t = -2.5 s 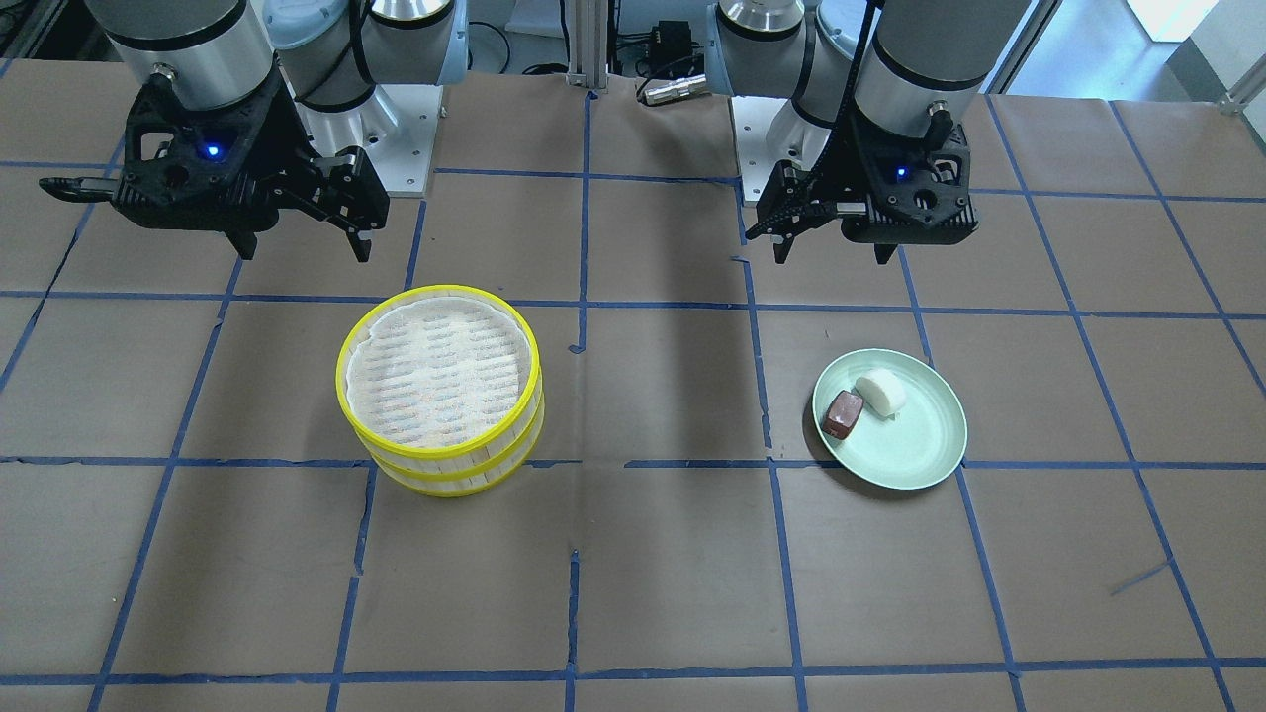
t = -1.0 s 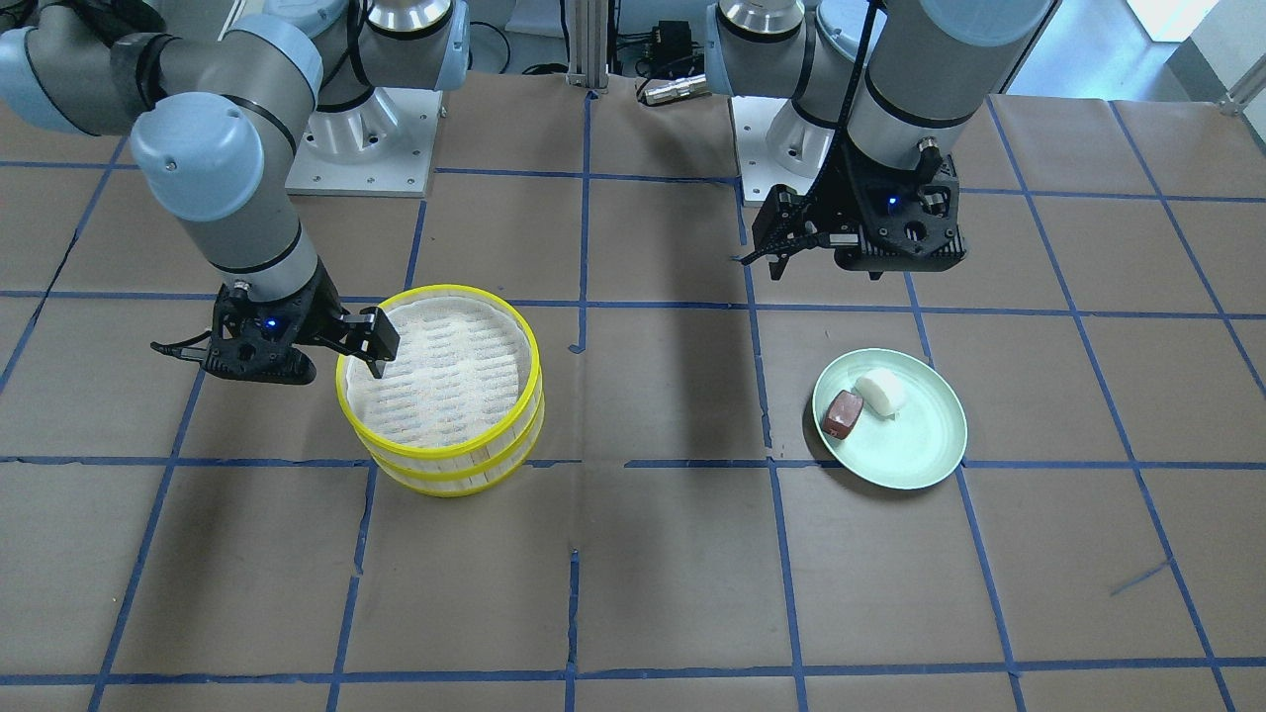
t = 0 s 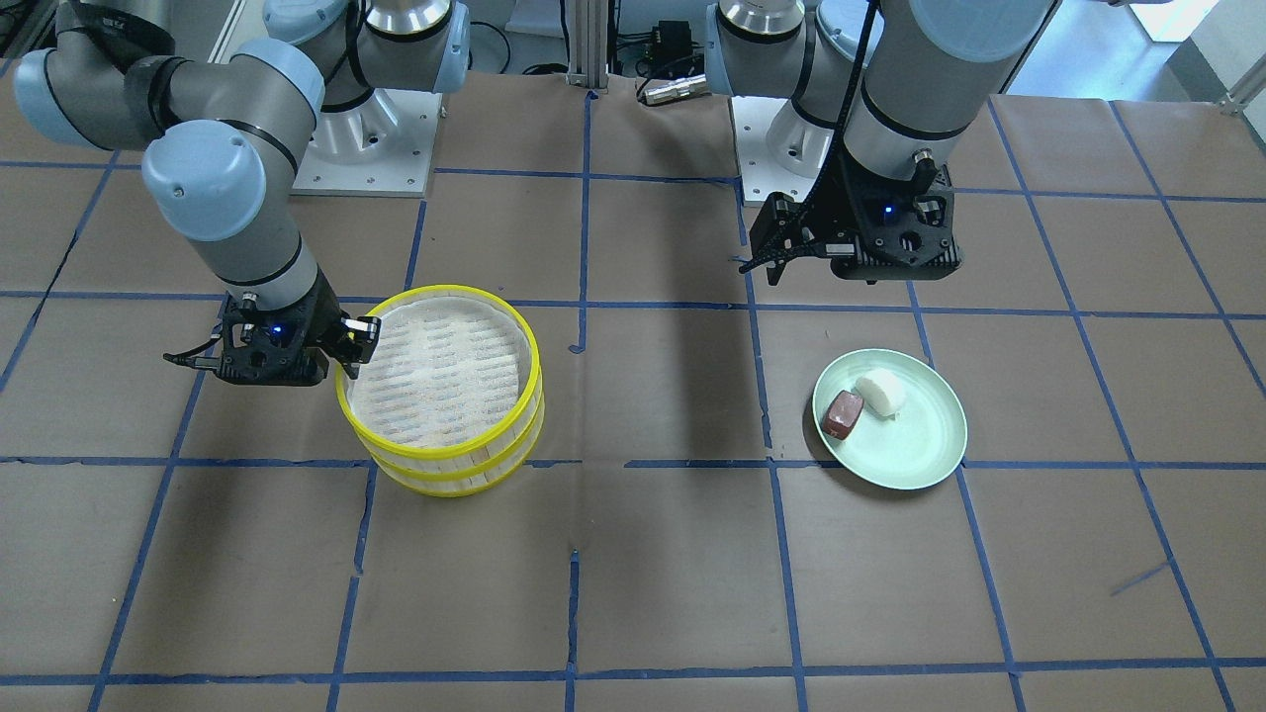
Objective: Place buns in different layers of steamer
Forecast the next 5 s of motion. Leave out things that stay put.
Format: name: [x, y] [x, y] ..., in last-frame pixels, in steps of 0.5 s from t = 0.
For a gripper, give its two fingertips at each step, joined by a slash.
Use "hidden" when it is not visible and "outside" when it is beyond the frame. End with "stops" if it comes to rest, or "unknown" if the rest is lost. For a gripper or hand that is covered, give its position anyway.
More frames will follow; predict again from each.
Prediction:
yellow-rimmed steamer layer: [439, 380] [435, 376] [431, 372] [427, 368] [396, 330] [374, 282] [359, 275] [346, 277] [333, 279] [320, 280] [308, 281]
white bun: [882, 392] [882, 392] [882, 392] [882, 392] [882, 392] [882, 392] [883, 390] [884, 389] [887, 388] [912, 389] [937, 390]
robot's left gripper: [863, 277]/[775, 278] [864, 278]/[776, 278] [865, 277]/[776, 277] [884, 290]/[797, 290] [989, 358]/[909, 361] [978, 399]/[911, 405] [942, 385]/[887, 403] [912, 372]/[863, 391] [904, 376]/[865, 390] [894, 381]/[877, 387] [932, 377]/[928, 379]
robot's right gripper: [358, 370]/[322, 369] [344, 371]/[333, 371] [342, 367]/[335, 367] [327, 359]/[320, 359] [289, 315]/[281, 314] [254, 257]/[245, 256] [247, 254]/[239, 253] [220, 252]/[212, 251] [216, 252]/[208, 251] [216, 252]/[207, 251] [196, 253]/[188, 252]

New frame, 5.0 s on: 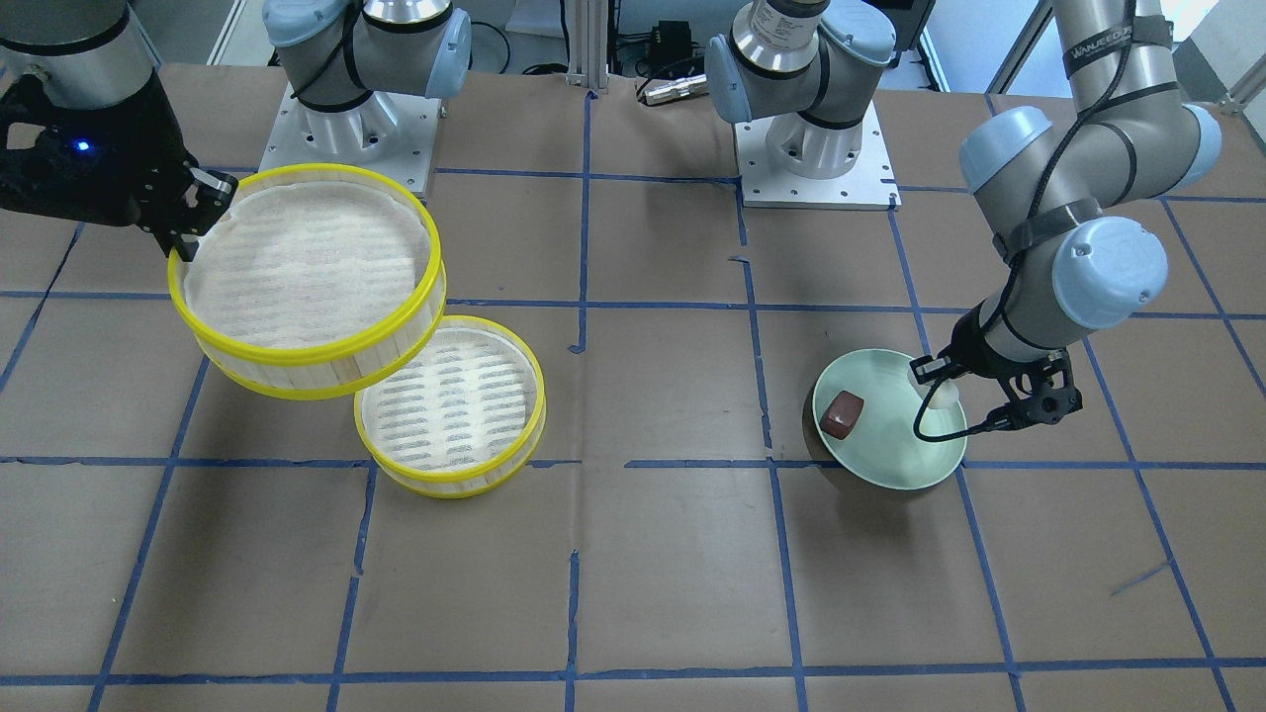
yellow-rimmed steamer layer: [307, 281] [245, 291] [183, 301] [121, 311] [118, 311] [117, 310] [139, 299] [228, 325] [318, 352] [387, 374] [398, 380]
white bun: [940, 390] [775, 383] [610, 376] [445, 370] [438, 372] [431, 374] [431, 374] hidden hidden hidden hidden
robot's left gripper: [932, 377]/[927, 378] [844, 377]/[839, 378] [600, 370]/[595, 371] [477, 372]/[472, 373] [484, 377]/[459, 380] [500, 372]/[440, 379] [551, 376]/[482, 386] [740, 377]/[663, 392] [904, 357]/[825, 368] [890, 335]/[803, 341] [859, 308]/[770, 309]
robot's right gripper: [188, 253]/[179, 251] [86, 252]/[77, 251] [16, 266]/[8, 265] outside outside outside [16, 262]/[8, 260] [140, 263]/[131, 261] [258, 312]/[250, 311] [286, 352]/[279, 351] [304, 359]/[297, 358]

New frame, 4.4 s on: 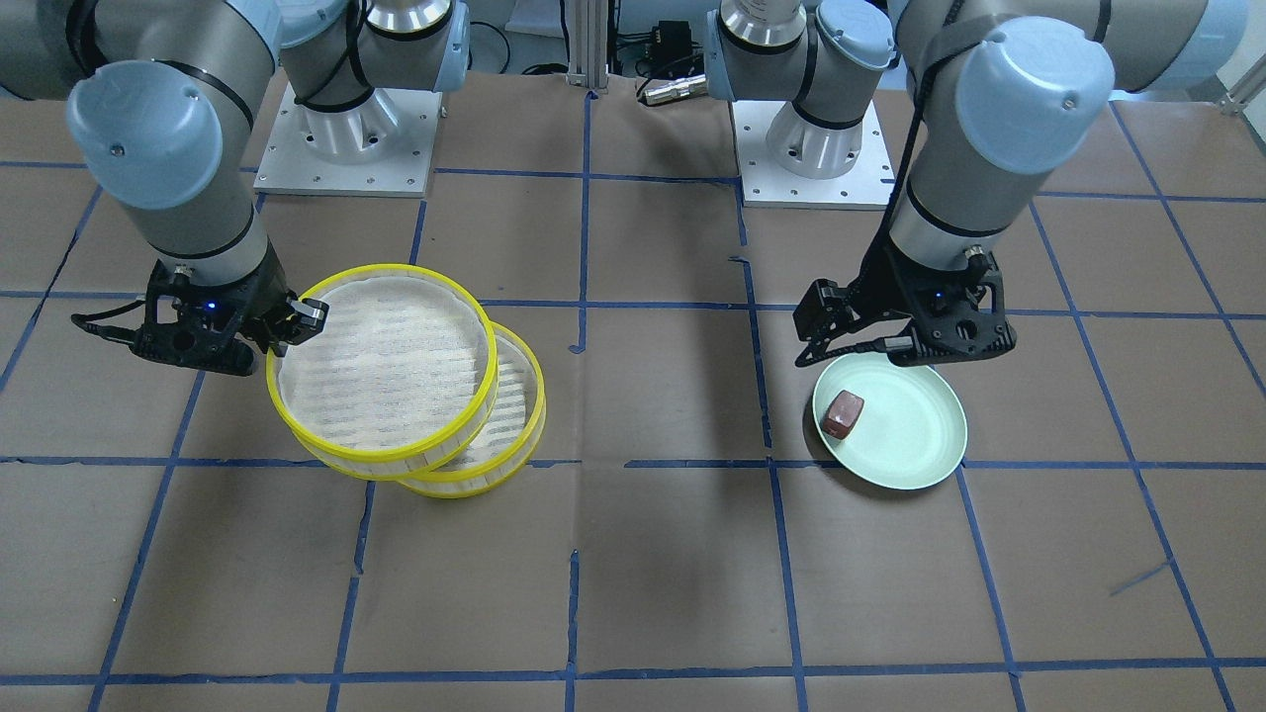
yellow-rimmed steamer layer: [384, 372] [395, 378] [406, 384] [417, 384] [437, 380] stops
robot's left gripper: [902, 342]/[817, 351] [865, 314]/[777, 316] [854, 290]/[765, 285] [854, 288]/[765, 282] [852, 293]/[764, 288] [850, 296]/[763, 292] [850, 297]/[763, 293] [850, 297]/[762, 293] [850, 297]/[763, 293] [860, 299]/[772, 295] [915, 318]/[835, 320]
robot's right gripper: [280, 345]/[273, 344] [302, 358]/[295, 357] [309, 363]/[302, 362] [319, 360]/[312, 359] [342, 356]/[336, 354] [352, 353]/[345, 352] [350, 356]/[343, 355] [352, 355]/[345, 354] [356, 357]/[341, 354] [352, 356]/[283, 343] [343, 262]/[244, 246]

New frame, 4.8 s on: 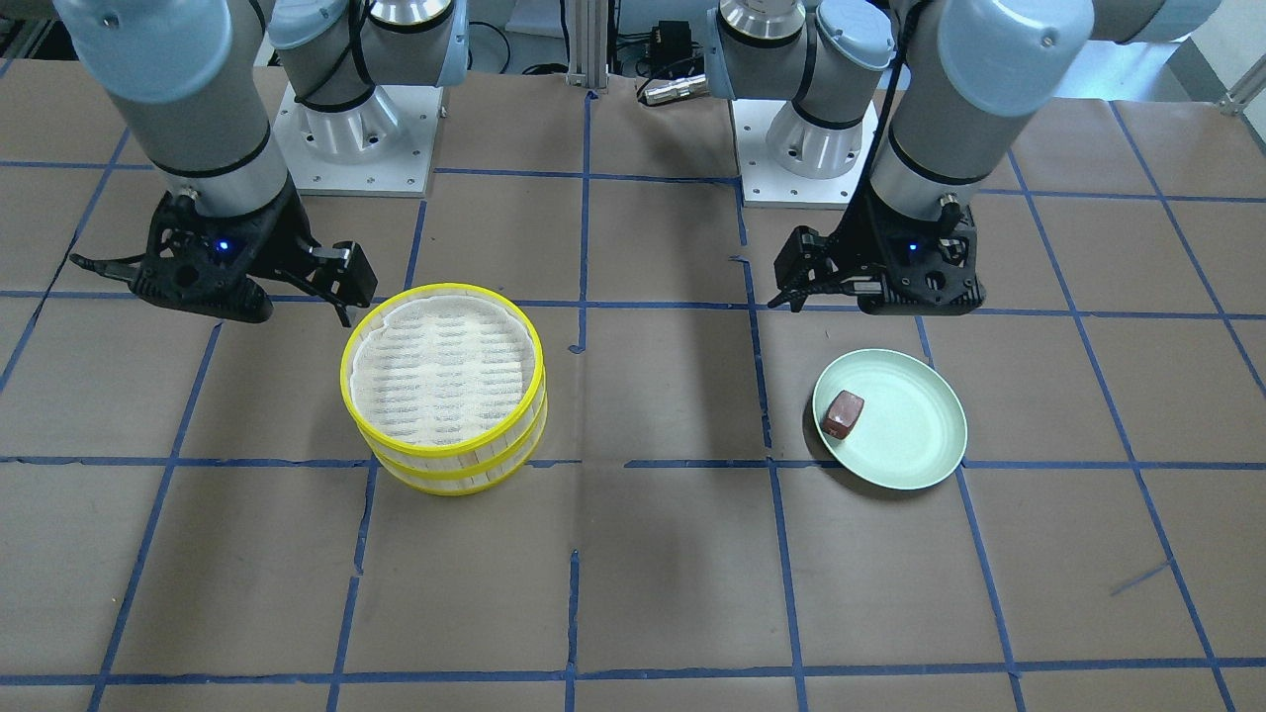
reddish-brown bun: [843, 413] [843, 413] [843, 413] [843, 413] [846, 415] [855, 419] [821, 414] [678, 386] [534, 359] [466, 349] [461, 354]
robot's left gripper: [884, 305]/[798, 304] [916, 357]/[841, 358] [910, 395]/[846, 390] [894, 407]/[833, 395] [868, 412]/[813, 397] [848, 417]/[838, 414] [849, 408]/[840, 407] [668, 370]/[661, 370] [488, 320]/[481, 319] [471, 339]/[460, 338] [490, 340]/[445, 337]
robot's right gripper: [346, 316]/[253, 300] [358, 226]/[260, 213] [367, 233]/[270, 222] stops

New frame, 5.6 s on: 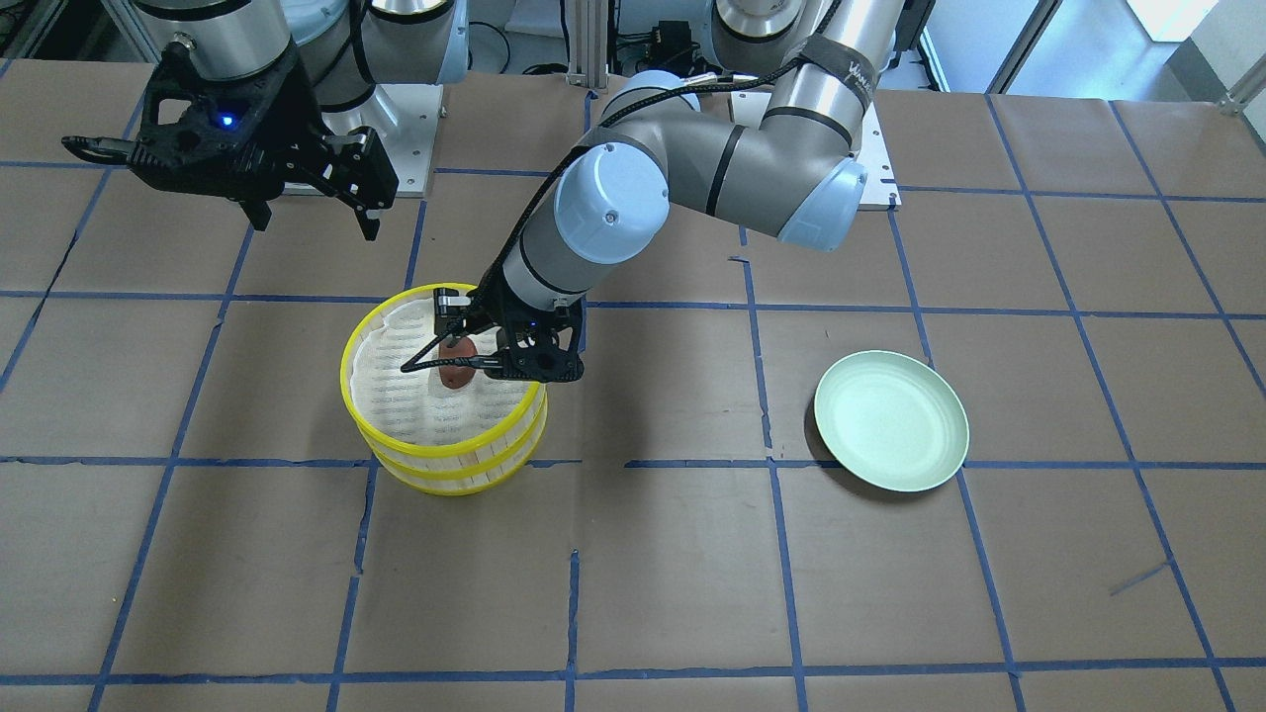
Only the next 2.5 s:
robot's left gripper: [497, 342]/[451, 339] [643, 368]/[588, 371] [883, 294]/[795, 294] [906, 222]/[814, 217] [894, 238]/[802, 227] [885, 252]/[795, 247]

